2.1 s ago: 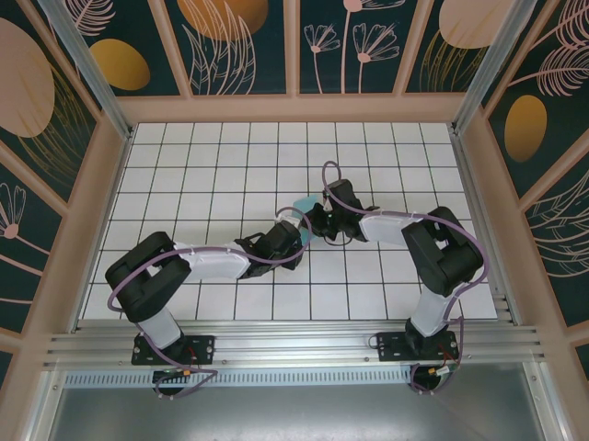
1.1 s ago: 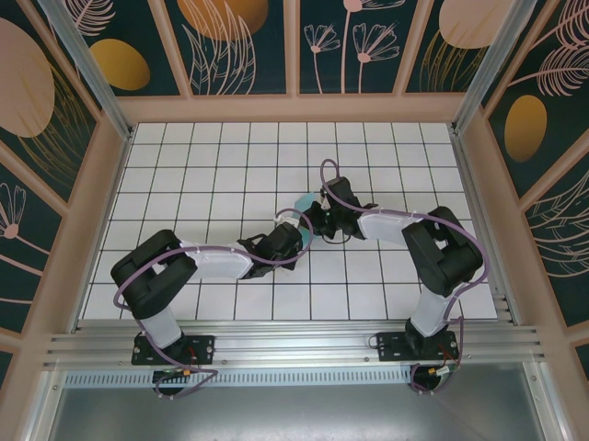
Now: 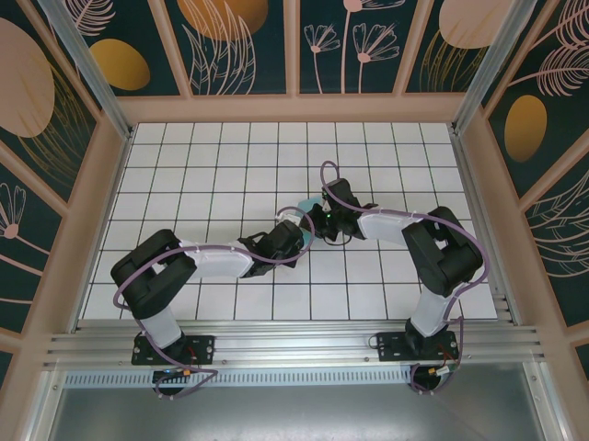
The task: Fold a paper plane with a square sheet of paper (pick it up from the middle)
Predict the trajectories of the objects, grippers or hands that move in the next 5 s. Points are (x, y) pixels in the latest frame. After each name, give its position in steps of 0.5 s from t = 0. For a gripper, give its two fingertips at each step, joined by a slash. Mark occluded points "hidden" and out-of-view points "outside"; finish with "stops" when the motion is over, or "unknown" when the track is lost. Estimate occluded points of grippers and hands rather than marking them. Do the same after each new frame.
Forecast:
robot's left gripper: (286, 243)/(294, 246) (289, 244)/(292, 245) (294, 244)/(295, 244) (295, 248)/(296, 248) (294, 250)/(295, 250) (296, 252)/(296, 252) (294, 253)/(297, 253) stops
robot's right gripper: (302, 226)/(305, 228) (302, 225)/(305, 228) (306, 217)/(319, 224) (320, 214)/(328, 219) (305, 229)/(310, 231) (300, 229)/(304, 231) (301, 230)/(305, 232) (302, 230)/(306, 232) (301, 224)/(305, 226) stops

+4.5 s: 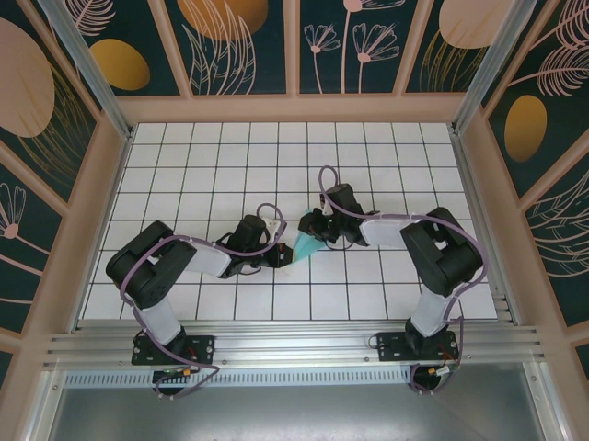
robot's left gripper: (294, 256)/(294, 256) (293, 256)/(294, 256) (293, 256)/(294, 256) (293, 256)/(294, 256) (292, 255)/(295, 256) (293, 248)/(298, 249) (295, 249)/(295, 249) (293, 249)/(294, 249) (293, 249)/(294, 249) (292, 249)/(295, 249) (296, 241)/(299, 241)

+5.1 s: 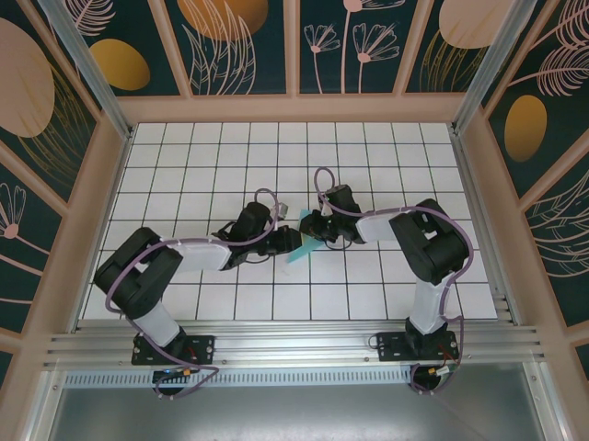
robot's left gripper: (300, 241)/(303, 240) (304, 244)/(307, 242) (300, 245)/(304, 242) (297, 255)/(302, 252) (294, 261)/(298, 259) (297, 237)/(302, 234) (302, 244)/(306, 241) (300, 251)/(304, 248) (297, 255)/(302, 254) (296, 259)/(301, 258) (295, 262)/(300, 261)

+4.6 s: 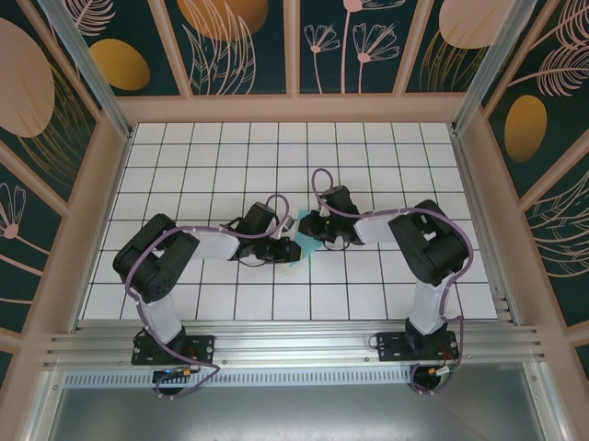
robot's left gripper: (296, 259)/(301, 259) (295, 262)/(300, 261) (294, 263)/(300, 262) (288, 270)/(294, 270) (293, 251)/(299, 249) (299, 252)/(304, 250) (297, 255)/(302, 254) (296, 256)/(300, 255) stops

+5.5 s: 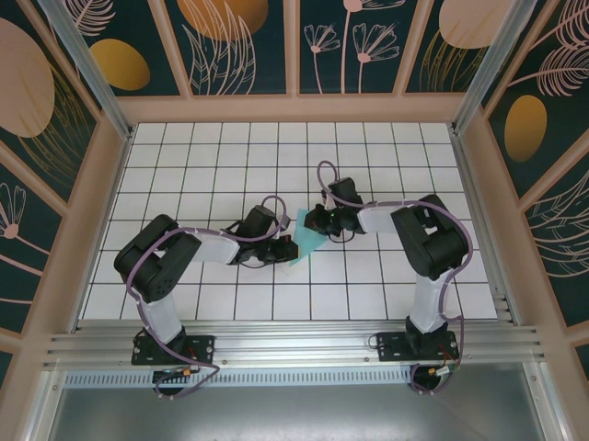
robot's left gripper: (297, 256)/(298, 256) (297, 256)/(298, 256) (297, 256)/(298, 256) (297, 256)/(298, 256) (297, 256)/(298, 256) (297, 256)/(298, 256) (297, 256)/(298, 256) (297, 256)/(298, 255) (301, 240)/(304, 239) (310, 238)/(313, 237) (308, 242)/(311, 240)
robot's right gripper: (306, 224)/(309, 225) (312, 215)/(315, 217) (322, 204)/(325, 206) (328, 196)/(331, 197) (315, 217)/(317, 218) (320, 211)/(323, 212) (326, 200)/(329, 202) (310, 222)/(312, 223) stops

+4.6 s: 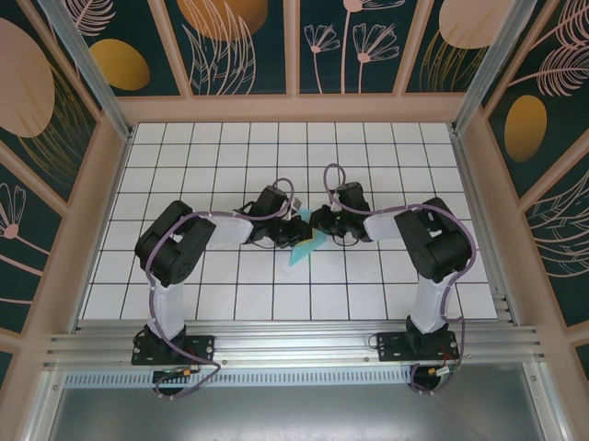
robot's left gripper: (310, 238)/(313, 237) (306, 244)/(309, 242) (297, 252)/(301, 251) (288, 260)/(292, 259) (301, 254)/(305, 253) (295, 264)/(299, 263) (286, 267)/(291, 266) (276, 238)/(282, 236) (283, 223)/(291, 221) (286, 227)/(296, 225) (287, 234)/(296, 232)
robot's right gripper: (310, 222)/(313, 224) (310, 222)/(312, 223) (310, 222)/(312, 223) (310, 222)/(312, 223) (310, 222)/(312, 223) (310, 222)/(312, 223) (309, 221)/(312, 223) (310, 211)/(317, 214) (322, 228)/(333, 234) (320, 232)/(330, 239) (318, 231)/(328, 240)

